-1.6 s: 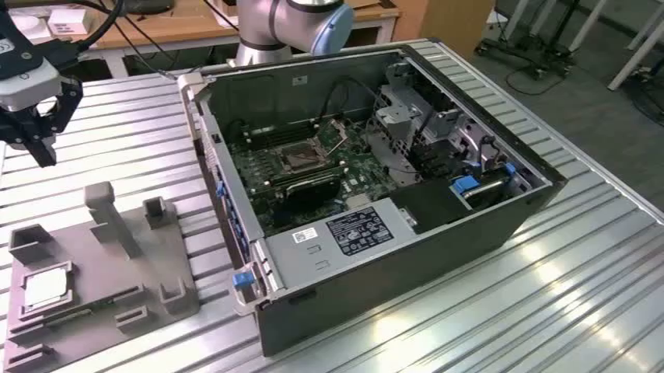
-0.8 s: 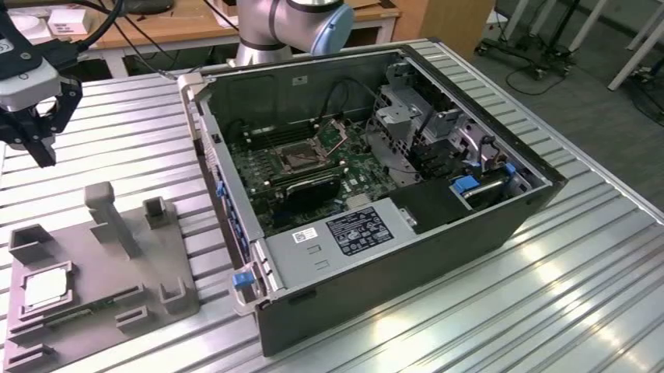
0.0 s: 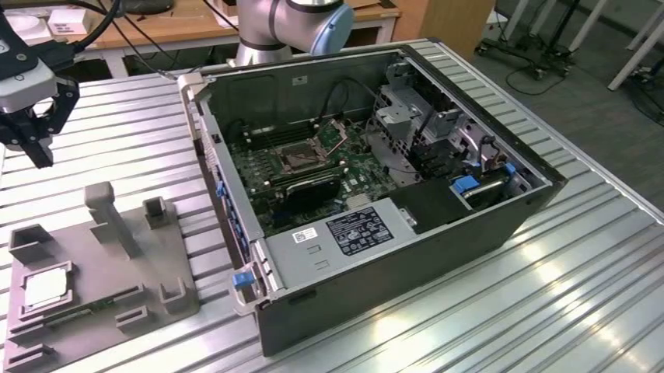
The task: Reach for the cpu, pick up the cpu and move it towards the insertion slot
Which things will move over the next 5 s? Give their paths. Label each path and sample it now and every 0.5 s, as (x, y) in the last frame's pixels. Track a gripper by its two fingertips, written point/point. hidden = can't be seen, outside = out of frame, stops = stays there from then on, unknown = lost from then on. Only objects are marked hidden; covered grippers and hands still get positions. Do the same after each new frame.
gripper: (49, 162)/(49, 162) (47, 163)/(46, 163) (44, 163)/(44, 163) (40, 164)/(40, 164) (40, 164)/(39, 164) (39, 164)/(39, 164) (39, 164)/(39, 164) (32, 166)/(32, 166) (24, 167)/(23, 167) (16, 169)/(16, 169) (9, 171)/(9, 171)

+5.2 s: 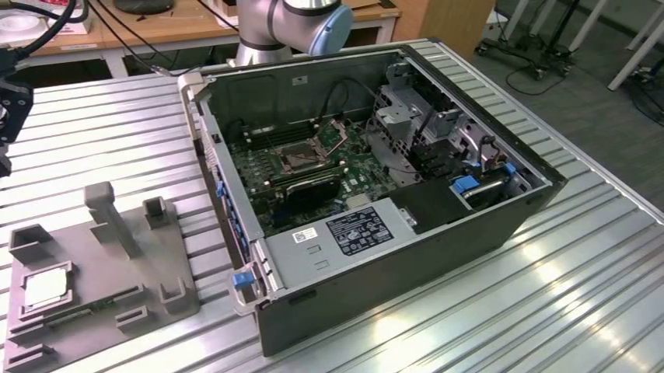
gripper: (8, 171)/(7, 171) (5, 172)/(5, 172) (3, 172)/(2, 173) outside outside outside outside stops

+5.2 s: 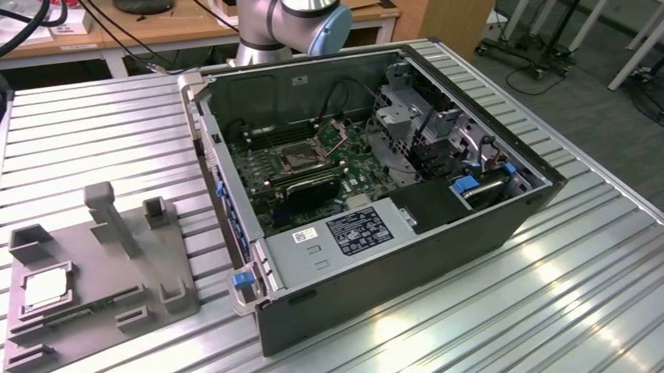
gripper: outside outside outside outside (3, 175)/outside (4, 179)/outside (8, 181)/outside (14, 185)/outside (18, 194)/outside (21, 205)/outside (23, 208)/outside

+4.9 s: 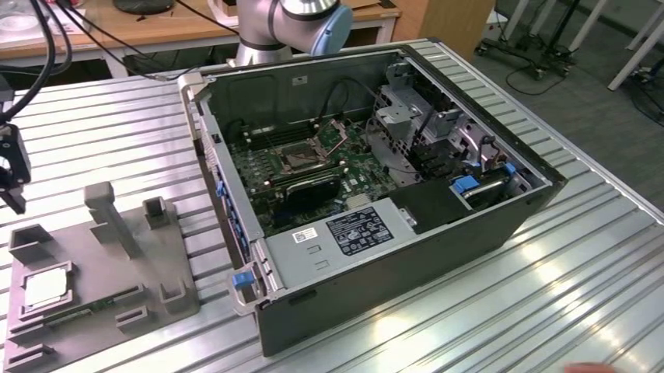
gripper: (23, 208)/outside (23, 209)/outside (23, 209)/outside (23, 209)/outside (23, 209)/outside (23, 210)/outside (24, 211)/outside (33, 213)/outside (39, 220)/outside (43, 225)/outside (45, 227)/outside

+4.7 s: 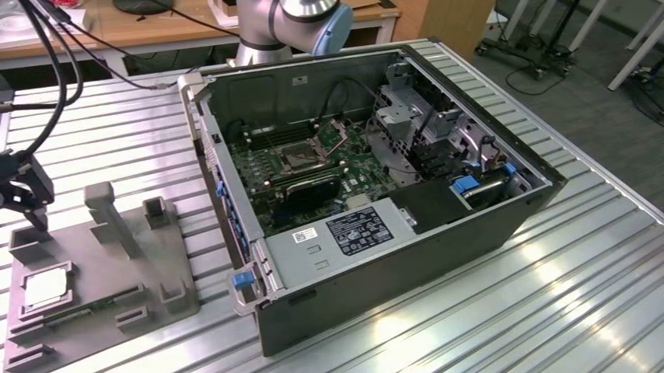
gripper: (44, 226)/outside (45, 227)/outside (46, 229)/outside (48, 230)/outside (48, 230)/outside (49, 231)/outside (51, 233)/outside (54, 237)/outside (58, 242)/outside (61, 249)/outside (65, 253)/outside

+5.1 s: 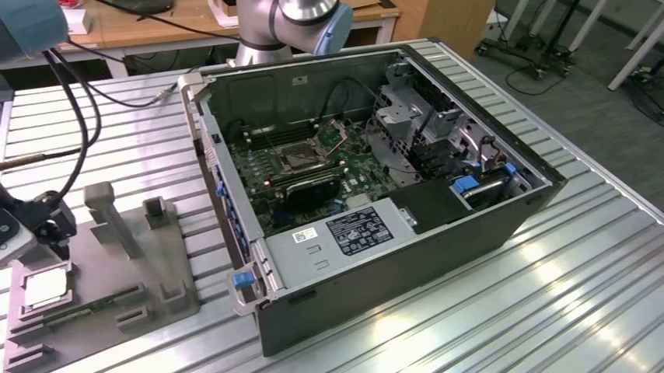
gripper: (65, 254)/outside (69, 259)/(1, 281) (72, 264)/(5, 286) (75, 267)/(9, 290) (78, 270)/(13, 293) (80, 274)/(16, 296) (78, 276)/(21, 296) (77, 277)/(24, 295) (76, 279)/(27, 295) stops

